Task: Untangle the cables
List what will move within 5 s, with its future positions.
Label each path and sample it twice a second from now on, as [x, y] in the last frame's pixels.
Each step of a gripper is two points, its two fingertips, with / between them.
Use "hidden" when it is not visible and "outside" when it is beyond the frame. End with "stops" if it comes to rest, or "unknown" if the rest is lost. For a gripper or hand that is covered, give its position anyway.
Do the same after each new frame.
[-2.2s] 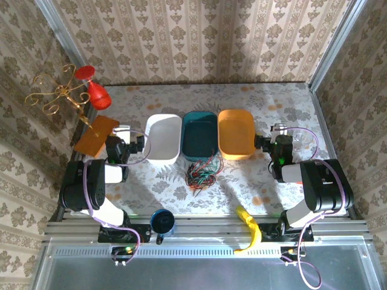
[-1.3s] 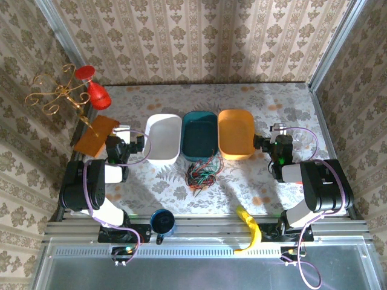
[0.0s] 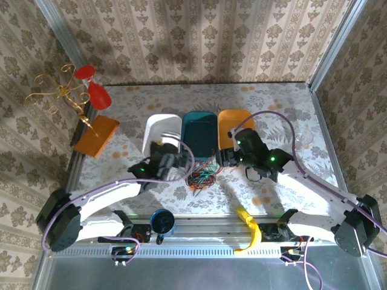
red cables: [204, 173] [204, 173] [204, 173] [206, 174] [210, 175] [213, 176] [214, 175] [215, 174] [214, 172] [213, 170] [215, 173]
black cables: [200, 176] [200, 176] [201, 176] [203, 176] [207, 177] [211, 178] [214, 178] [214, 177] [212, 174] [210, 172] [213, 175]
dark green cable: [203, 170] [203, 170] [203, 171] [205, 171] [208, 172] [211, 172] [212, 172] [213, 171] stops
green cable: [207, 168] [207, 168] [207, 168] [209, 169] [212, 169] [216, 169] [219, 168] [226, 165] [233, 162] [239, 159] [230, 166]
green cable: [204, 172] [204, 172] [205, 172] [207, 173] [210, 173] [213, 173] [215, 173] [216, 170] [216, 168] [216, 166] [218, 170]
left gripper: [190, 157]/[189, 166] [196, 168]/[195, 179] [196, 169]/[194, 182] [200, 173]/[197, 184] [201, 175]/[198, 186] [207, 179]/[203, 188] [212, 183]/[209, 189] [208, 184]/[206, 188] [205, 181]/[203, 185] [201, 178]/[200, 182] [207, 182]/[205, 185]
right gripper: [217, 155]/[218, 163] [211, 164]/[213, 173] [209, 164]/[211, 169] [212, 162]/[213, 165] [215, 158]/[216, 161] [218, 157]/[219, 160] [225, 157]/[225, 160] [243, 156]/[244, 158] [256, 153]/[257, 155] [269, 150]/[270, 152] [244, 156]/[246, 158]

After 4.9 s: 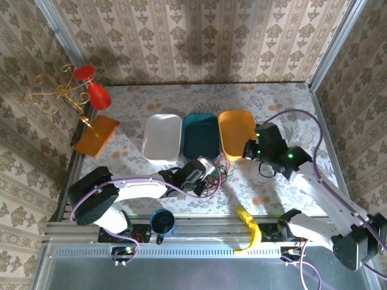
red cables: [216, 173] [209, 170] [205, 169] [203, 172] [203, 174] [202, 169] [198, 172] [200, 174] [200, 172] stops
black cables: [215, 176] [207, 173] [203, 171] [201, 174] [202, 175] [198, 172] [194, 175] [197, 175] stops
dark green cable: [213, 169] [206, 166] [199, 159] [199, 163] [200, 164] [195, 159] [192, 162] [195, 163] [195, 162] stops
green cable: [230, 166] [228, 166] [230, 163] [227, 167] [222, 174] [226, 163] [228, 166] [221, 165] [223, 162] [224, 163] [226, 167]
green cable: [220, 170] [212, 166] [208, 164] [207, 167] [208, 168] [206, 165] [204, 167] [204, 167] [205, 165] [206, 165] [208, 165]
left gripper: [209, 183]/[207, 187] [200, 177]/[198, 180] [194, 172]/[194, 176] [193, 175]/[193, 179] [196, 175]/[195, 179] [189, 170]/[188, 173] [186, 174]/[185, 178] [190, 174]/[189, 177] [188, 173]/[187, 176] [188, 173]/[187, 177] [187, 169]/[187, 173]
right gripper: [244, 155]/[245, 158] [247, 159]/[248, 161] [253, 157]/[254, 159] [244, 159]/[246, 162] [233, 169]/[235, 171] [248, 161]/[249, 163] [251, 157]/[252, 159] [237, 157]/[238, 159] [242, 154]/[243, 156] [245, 157]/[246, 160] [246, 167]/[247, 169]

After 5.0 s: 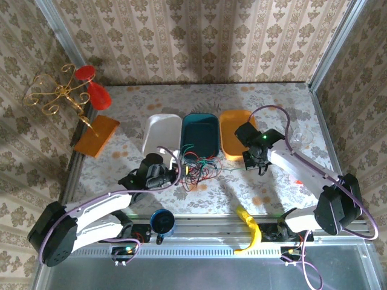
red cables: [200, 170] [204, 173] [205, 174] [206, 176] [206, 176] [207, 175] [208, 177] stops
black cables: [197, 172] [199, 175] [201, 175] [202, 176] [203, 176] [204, 176] [205, 178] stops
dark green cable: [193, 159] [194, 161] [196, 163] [199, 164] [199, 164] [198, 163] [201, 166] stops
green cable: [226, 167] [236, 163] [233, 165] [227, 167] [233, 166] [239, 164] [238, 176] [241, 182] [241, 182] stops
green cable: [208, 165] [220, 170] [225, 173] [227, 175] [228, 176] [229, 176] [229, 177] [230, 178] [230, 178] [229, 176] [233, 175]
left gripper: [187, 169]/[187, 173] [186, 172]/[185, 175] [189, 174]/[188, 177] [193, 175]/[192, 179] [192, 174]/[190, 178] [190, 173]/[189, 177] [193, 177]/[192, 181] [196, 178]/[195, 181] stops
right gripper: [246, 167]/[247, 169] [261, 158]/[262, 161] [253, 158]/[254, 160] [239, 159]/[241, 162] [251, 158]/[252, 160] [262, 156]/[263, 159] [248, 170]/[251, 173] [244, 176]/[249, 180] [237, 174]/[243, 179] [239, 173]/[242, 176] [253, 164]/[256, 166]

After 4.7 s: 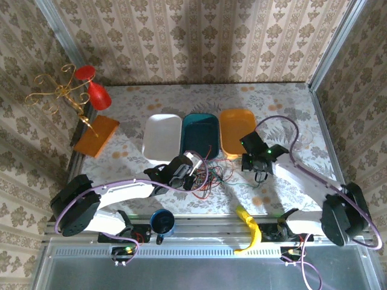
black cables: [208, 177] [208, 177] [208, 177] [206, 178] [204, 178] [202, 179] [202, 179] [202, 179] [201, 178] stops
dark green cable: [203, 167] [203, 167] [203, 167] [203, 167] [201, 168] [203, 167] [205, 165] stops
left gripper: [197, 178]/[195, 181] [197, 178]/[195, 181] [197, 178]/[195, 182] [198, 174]/[194, 184] [195, 171]/[191, 184] [204, 161]/[200, 173] [210, 154]/[205, 167] [209, 157]/[206, 164] [205, 149]/[203, 154] stops
right gripper: [242, 168]/[244, 170] [261, 161]/[263, 164] [244, 169]/[247, 175] [222, 171]/[226, 179] [215, 170]/[219, 178] [223, 163]/[227, 172] [228, 162]/[231, 170] [227, 163]/[230, 172] [219, 165]/[222, 174] [206, 165]/[210, 174] [202, 163]/[205, 169]

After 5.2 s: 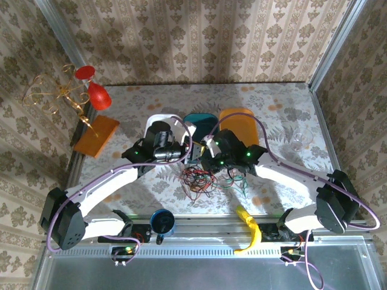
white plastic tray: [162, 139] [162, 139] [162, 139] [162, 139] [162, 139] [162, 139] [160, 139] [155, 138] stops
teal plastic tray: [200, 138] [200, 138] [200, 138] [200, 137] [201, 135] [201, 135] [199, 133] [194, 127] stops
red cables: [202, 179] [212, 178] [219, 171] [224, 170] [233, 170] [237, 170] [231, 169] [216, 165] [210, 165] [211, 167] [207, 168]
black cables: [198, 180] [207, 181] [209, 179] [213, 176] [224, 169] [230, 169] [223, 168] [202, 164] [195, 165] [197, 168] [197, 169]
dark green cable: [206, 163] [218, 161] [229, 156] [244, 155] [255, 158] [255, 158] [256, 156] [258, 152] [256, 138] [252, 119] [236, 123]
green cable: [233, 181] [242, 180] [247, 179] [254, 176] [266, 179] [267, 183] [267, 183] [260, 179] [255, 176] [250, 176] [249, 175]
green cable: [229, 181] [238, 181] [244, 181] [250, 175] [259, 177] [258, 178] [252, 179] [238, 179] [233, 179] stops
left gripper: [204, 147]/[202, 152] [213, 169]/[207, 179] [214, 174]/[209, 182] [204, 176]/[201, 181] [189, 173]/[187, 179] [226, 176]/[222, 185] [230, 179]/[227, 184] [204, 174]/[201, 178] [196, 171]/[194, 175] [201, 170]/[199, 174] [196, 172]/[194, 176]
right gripper: [203, 163]/[205, 167] [219, 161]/[220, 164] [227, 154]/[228, 158] [247, 149]/[248, 152] [261, 156]/[262, 159] [257, 156]/[259, 159] [259, 154]/[260, 157] [264, 148]/[265, 151] [261, 137]/[262, 140] [252, 122]/[253, 125] [230, 119]/[232, 122]

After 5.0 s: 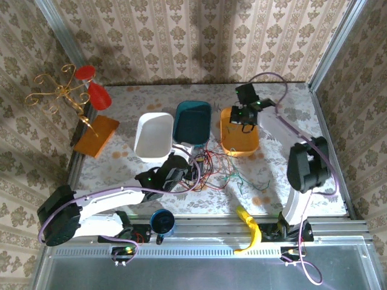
dark green cable: [236, 123] [235, 129] stops
green cable: [249, 175] [249, 175] [249, 175] [249, 175] [249, 175] [248, 177] [244, 177] [255, 169] [245, 131] [238, 132] [236, 134]
left gripper: [196, 172]/[194, 176] [196, 172]/[195, 176] [204, 170]/[201, 174] [214, 167]/[211, 172] [217, 167]/[215, 172] [217, 166]/[214, 171] [216, 166]/[214, 171] [216, 167]/[214, 172] [211, 167]/[209, 172] stops
right gripper: [230, 119]/[232, 122] [230, 129]/[232, 134] [232, 143]/[235, 149] [235, 158]/[239, 165] [233, 163]/[237, 170] [232, 165]/[235, 169] [239, 163]/[241, 166] [253, 157]/[255, 159] [240, 115]/[242, 118] [232, 118]/[234, 121] [232, 121]/[236, 125]

